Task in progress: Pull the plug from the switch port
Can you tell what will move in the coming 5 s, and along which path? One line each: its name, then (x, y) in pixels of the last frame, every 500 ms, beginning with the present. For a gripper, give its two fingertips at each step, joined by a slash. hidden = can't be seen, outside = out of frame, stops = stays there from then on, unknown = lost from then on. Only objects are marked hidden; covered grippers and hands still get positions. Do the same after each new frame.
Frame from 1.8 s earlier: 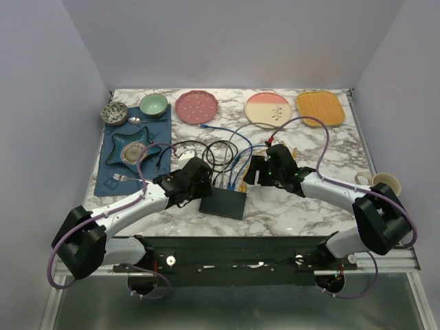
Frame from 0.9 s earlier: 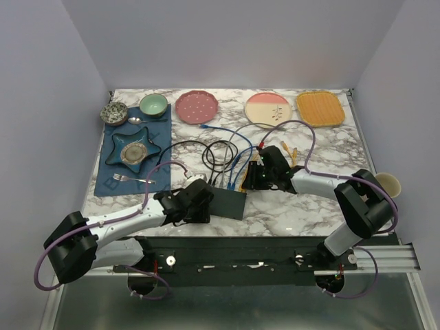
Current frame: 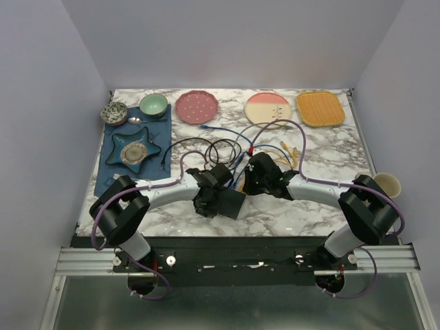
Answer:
black network switch: (223, 201) (218, 187) (221, 184) (226, 185) (229, 193) (230, 196) (234, 194) (229, 190) (221, 171) (221, 167) (223, 164)
short black cable: (196, 147) (224, 147) (246, 141) (248, 142) (249, 145) (249, 146) (249, 146) (252, 146) (265, 146) (268, 152) (270, 160)
coiled black cable: (224, 155) (246, 155) (251, 155) (253, 154) (255, 158) (256, 159) (256, 159) (257, 160) (263, 162) (265, 164) (267, 167)
grey cable: (246, 139) (274, 144) (283, 150) (287, 149) (291, 154) (292, 156) (295, 158) (294, 161) (286, 176) (286, 178) (287, 181)
blue cable: (236, 146) (256, 154) (265, 158) (267, 154) (270, 157) (272, 159) (273, 159) (276, 168) (275, 185) stops
blue cable: (258, 155) (277, 174) (282, 187) (285, 183) (291, 188) (294, 191) (295, 192) (293, 195) (277, 206) (274, 207) (272, 207)
yellow cable: (268, 161) (281, 183) (287, 195) (289, 193) (294, 197) (296, 199) (297, 199) (291, 205) (264, 218) (259, 219) (255, 218)
yellow cable: (272, 165) (281, 187) (285, 197) (287, 194) (291, 199) (293, 202) (295, 202) (288, 207) (261, 220) (256, 221) (252, 220)
robot's left gripper: (207, 214)/(213, 215) (197, 180)/(205, 179) (196, 185)/(206, 183) (203, 197)/(212, 195) (200, 179)/(208, 176) (231, 192)/(238, 194) (237, 227)/(240, 229) (234, 218)/(235, 218) (214, 193)/(216, 193) (205, 171)/(207, 170) (209, 199)/(211, 199)
robot's right gripper: (243, 190)/(244, 190) (239, 207)/(244, 204) (238, 145)/(246, 144) (236, 161)/(243, 160) (243, 173)/(252, 172) (243, 158)/(254, 157) (263, 182)/(275, 181) (264, 190)/(274, 190) (238, 194)/(247, 192) (246, 147)/(257, 148) (249, 153)/(258, 154)

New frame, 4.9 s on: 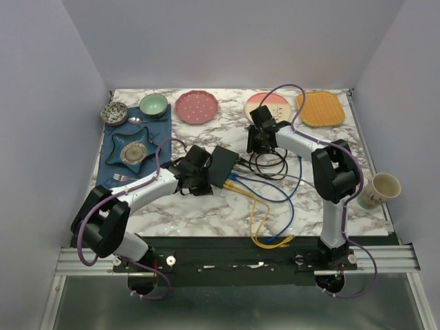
black network switch: (221, 166) (226, 157) (230, 149) stops
short black cable: (269, 157) (273, 168) (272, 186) (268, 196) stops
coiled black cable: (267, 165) (267, 171) (259, 180) (250, 185) (249, 186) (248, 189) (245, 194) stops
grey cable: (287, 179) (286, 188) (272, 205) (256, 217) stops
blue cable: (276, 187) (276, 188) (263, 195) (248, 202) (245, 203) stops
blue cable: (274, 206) (267, 208) (246, 210) (223, 210) (218, 210) stops
yellow cable: (258, 219) (247, 215) (220, 210) (195, 203) (188, 199) stops
yellow cable: (255, 221) (243, 217) (219, 212) (197, 207) (190, 205) stops
robot's left gripper: (209, 193)/(211, 192) (219, 191)/(221, 190) (216, 169)/(218, 168) (200, 159)/(202, 158) (191, 139)/(193, 138) (199, 161)/(201, 160) (217, 142)/(219, 140) (205, 135)/(207, 134) (199, 148)/(200, 146) (205, 155)/(206, 153) (187, 148)/(202, 136)
robot's right gripper: (249, 151)/(258, 152) (250, 163)/(260, 165) (239, 174)/(249, 176) (227, 179)/(237, 181) (252, 153)/(263, 156) (252, 169)/(259, 171) (250, 194)/(259, 193) (262, 155)/(267, 157) (250, 153)/(253, 155) (249, 154)/(251, 156) (259, 150)/(275, 157)

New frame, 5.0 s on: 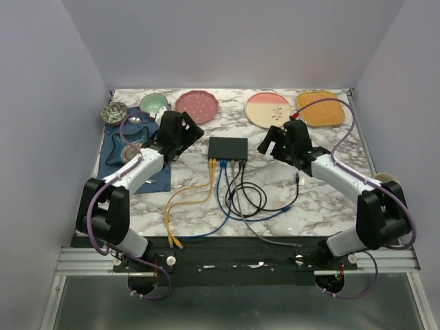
short black cable: (268, 196) (268, 196) (268, 196) (268, 196) (268, 196) (268, 196) (268, 196) (268, 196) (268, 197) (273, 198) (287, 196)
robot's left gripper: (187, 144)/(202, 132) (221, 129)/(227, 125) (228, 133)/(231, 131) (228, 142)/(230, 141) (229, 143)/(230, 142) (229, 143)/(231, 142) (229, 144)/(231, 142) (230, 144)/(232, 143) (240, 155)/(241, 154) (239, 154)/(241, 152) (232, 151)/(233, 149)
robot's right gripper: (259, 148)/(277, 156) (244, 154)/(256, 159) (241, 162)/(247, 168) (243, 162)/(246, 167) (243, 159)/(246, 164) (244, 159)/(246, 162) (244, 159)/(246, 161) (245, 160)/(246, 161) (244, 161)/(245, 161) (244, 168)/(244, 169) (281, 141)/(282, 142)

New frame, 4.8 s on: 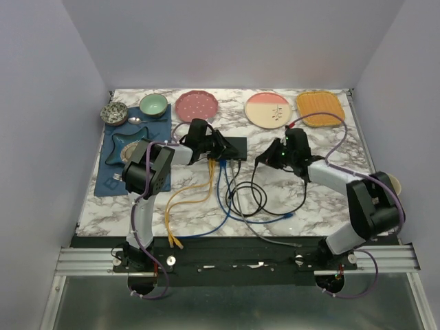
short black cable: (278, 198) (296, 193) stops
coiled black cable: (246, 196) (246, 196) (246, 196) (246, 196) (246, 196) (246, 196) (246, 196) (246, 195) (246, 195) (250, 198) (260, 199)
robot's left gripper: (236, 152)/(237, 150) (229, 149)/(231, 147) (222, 143)/(225, 140) (218, 141)/(220, 138) (218, 143)/(220, 140) (218, 143)/(221, 141) (218, 144)/(221, 141) (219, 145)/(221, 142) (234, 156)/(237, 153) (237, 153)/(239, 150) (219, 145)/(221, 142)
robot's right gripper: (258, 158)/(259, 159) (280, 148)/(291, 155) (241, 161)/(249, 166) (237, 160)/(241, 164) (238, 159)/(240, 163) (240, 159)/(242, 163) (239, 159)/(241, 162) (240, 160)/(240, 160) (240, 160)/(240, 160) (239, 169)/(239, 169) (276, 151)/(277, 151)

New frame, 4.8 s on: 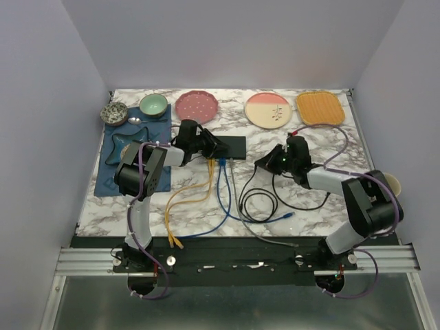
coiled black cable: (257, 202) (267, 192) (272, 186) stops
robot's left gripper: (227, 149)/(229, 146) (218, 144)/(220, 141) (215, 142)/(217, 139) (213, 144)/(215, 141) (213, 144)/(215, 141) (213, 144)/(215, 141) (213, 145)/(215, 141) (213, 145)/(215, 142) (213, 146)/(215, 142) (218, 151)/(220, 147) (226, 153)/(228, 150)
robot's right gripper: (258, 163)/(258, 163) (272, 150)/(283, 156) (235, 162)/(241, 167) (229, 157)/(233, 162) (228, 158)/(233, 163) (229, 161)/(233, 166) (229, 159)/(232, 164) stops

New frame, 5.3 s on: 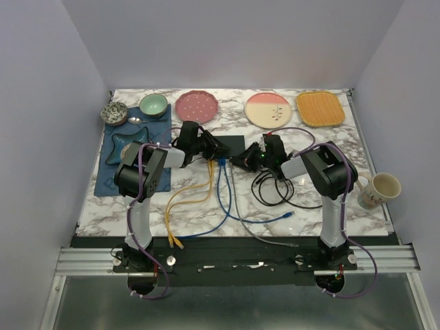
grey cable: (249, 219) (248, 224) (264, 211) (270, 206) stops
robot's left gripper: (227, 151)/(229, 148) (226, 159)/(228, 156) (216, 146)/(218, 142) (209, 144)/(211, 141) (210, 139)/(213, 135) (206, 153)/(208, 149) (202, 163)/(204, 159) (206, 139)/(209, 135) (213, 144)/(215, 140) (214, 146)/(217, 142) (206, 149)/(209, 145)
robot's right gripper: (231, 162)/(231, 163) (234, 170)/(235, 170) (282, 143)/(282, 144) (266, 143)/(276, 149) (228, 159)/(234, 164) (224, 144)/(230, 148) (224, 133)/(230, 136) (228, 158)/(233, 162) (222, 160)/(226, 165) (222, 158)/(226, 162) (227, 159)/(232, 165)

